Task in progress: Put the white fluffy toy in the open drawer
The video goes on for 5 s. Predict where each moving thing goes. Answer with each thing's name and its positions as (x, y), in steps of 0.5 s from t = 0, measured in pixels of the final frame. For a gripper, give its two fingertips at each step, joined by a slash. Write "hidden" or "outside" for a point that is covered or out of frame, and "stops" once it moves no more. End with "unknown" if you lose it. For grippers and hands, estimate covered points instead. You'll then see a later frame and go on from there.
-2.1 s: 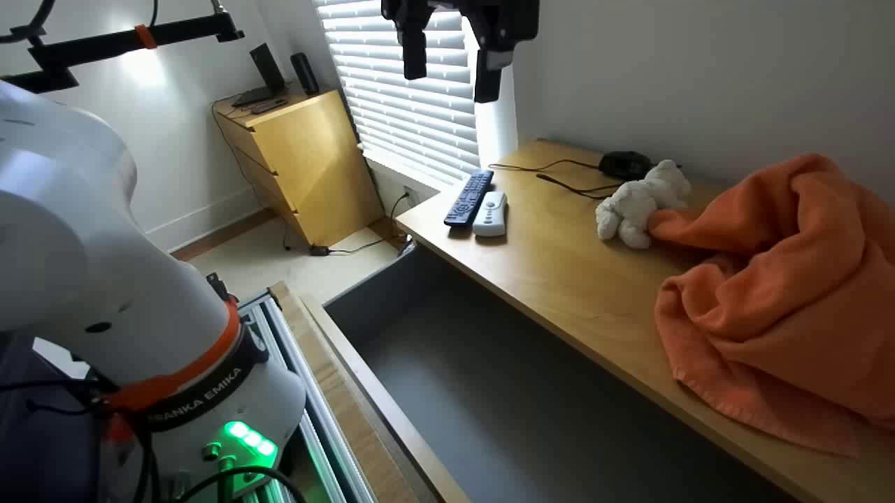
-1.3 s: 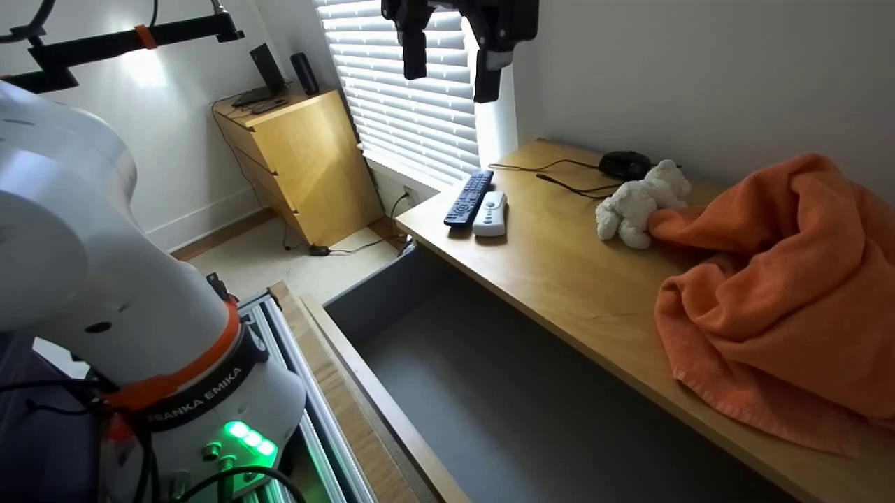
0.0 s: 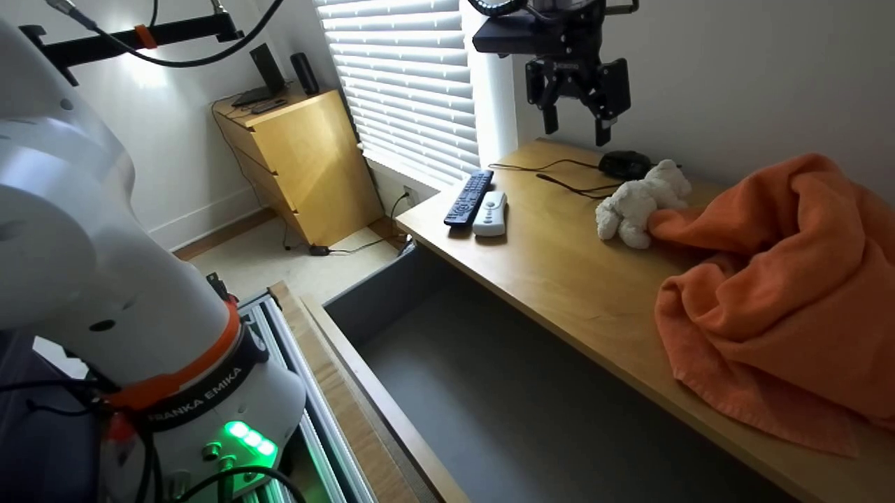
white fluffy teddy bear: (642, 203) (642, 203) (642, 203) (642, 203) (642, 203) (642, 203) (641, 204) (638, 204) (628, 198) (605, 184) (589, 203)
gripper: (603, 144)/(554, 134) (613, 166)/(574, 151) (618, 170)/(580, 154) (622, 170)/(584, 155) (645, 186)/(603, 172) (650, 201)/(608, 189) (654, 213)/(611, 202) (638, 221)/(604, 211) (622, 212)/(611, 207) (593, 183)/(585, 179) (564, 197)/(559, 191)

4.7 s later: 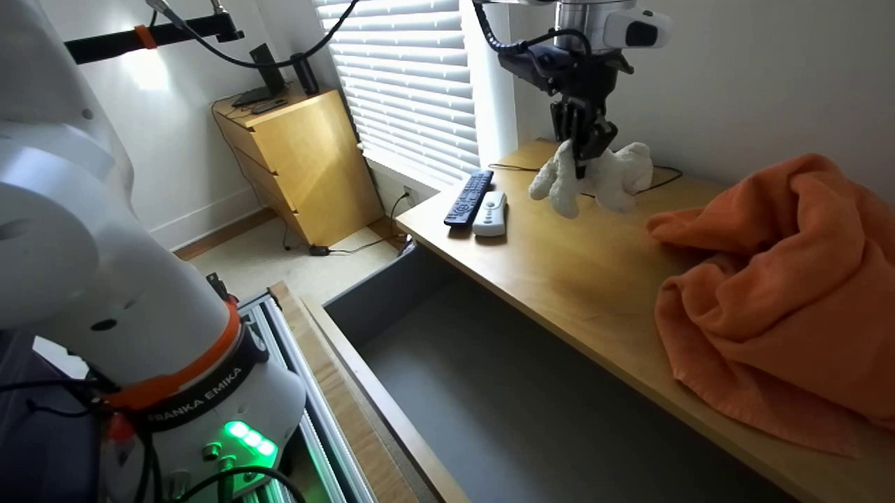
white fluffy teddy bear: (592, 176) (586, 226) (595, 281) (620, 344) (639, 408) (642, 405) (638, 424) (651, 457) (662, 491) (657, 502) hidden
gripper: (579, 179)/(573, 174) (557, 218)/(554, 211) (553, 266)/(555, 257) (589, 330)/(595, 320) (592, 380)/(598, 368) (595, 377)/(600, 365) (589, 396)/(594, 384) (610, 434)/(613, 421) (628, 479)/(630, 466) outside/(627, 499) outside

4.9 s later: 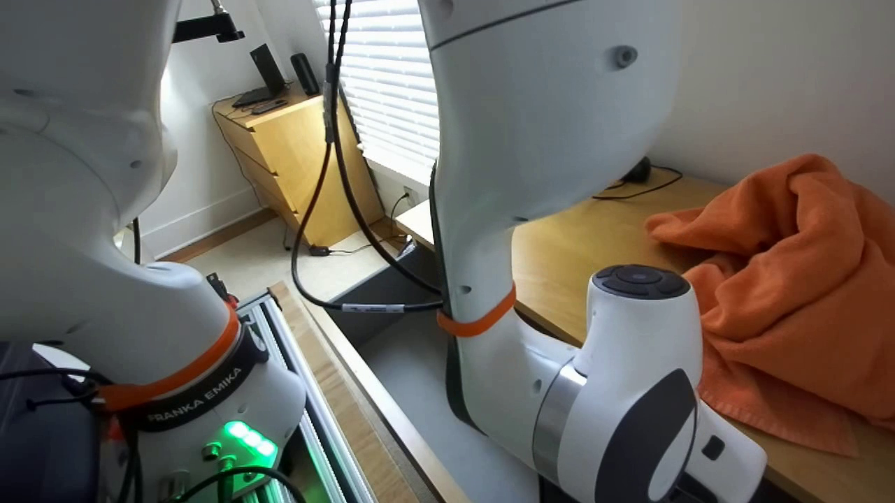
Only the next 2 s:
gripper: outside outside outside outside/(604, 484) (623, 488)/(577, 408)

